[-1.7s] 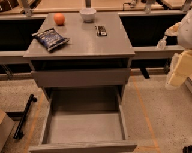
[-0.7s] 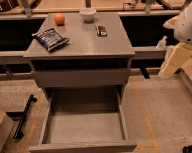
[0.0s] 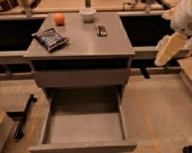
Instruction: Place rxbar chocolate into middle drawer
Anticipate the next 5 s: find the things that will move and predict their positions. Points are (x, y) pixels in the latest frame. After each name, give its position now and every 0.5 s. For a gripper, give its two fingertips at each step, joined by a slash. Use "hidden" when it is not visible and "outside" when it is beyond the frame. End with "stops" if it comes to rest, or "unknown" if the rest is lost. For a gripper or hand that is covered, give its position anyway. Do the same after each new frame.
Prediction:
robot gripper with cream fingers: (158, 64)/(158, 56) (144, 56)/(144, 49) (129, 48)/(130, 43) (120, 42)/(121, 38) (117, 42)/(119, 38) (109, 42)/(110, 38) (106, 41)/(107, 37) (104, 40)/(105, 37) (100, 40)/(101, 36) (94, 38)/(95, 35) (89, 38)/(91, 34)

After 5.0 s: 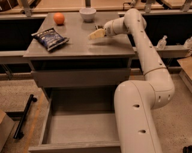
black rxbar chocolate bar: (101, 31) (100, 31) (99, 31) (97, 32) (98, 30) (107, 28) (121, 20) (131, 13) (127, 20) (124, 34) (121, 43)
robot gripper with cream fingers: (89, 38)/(91, 34) (89, 37)/(91, 33) (92, 35)/(93, 32) (95, 34)/(96, 32) (97, 33)/(97, 30) (107, 30)/(107, 27) (121, 22)/(121, 19) (131, 16)/(131, 12) (127, 23)/(128, 19) (125, 37)/(126, 33) (123, 46)/(124, 42)

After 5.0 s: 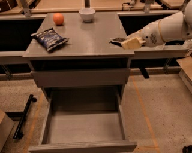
black rxbar chocolate bar: (121, 43) (113, 63) (108, 74) (103, 83) (96, 97) (93, 106) (92, 109) (90, 111) (89, 118) (89, 125) (90, 132)
robot gripper with cream fingers: (123, 46)/(124, 42) (113, 67)/(115, 62) (108, 78)/(110, 74) (104, 87)/(105, 82) (97, 101)/(98, 97) (95, 108)/(96, 105) (93, 111)/(94, 108) (91, 114)/(92, 110) (91, 120)/(91, 117) (91, 127)/(91, 124) (90, 131)/(90, 128)

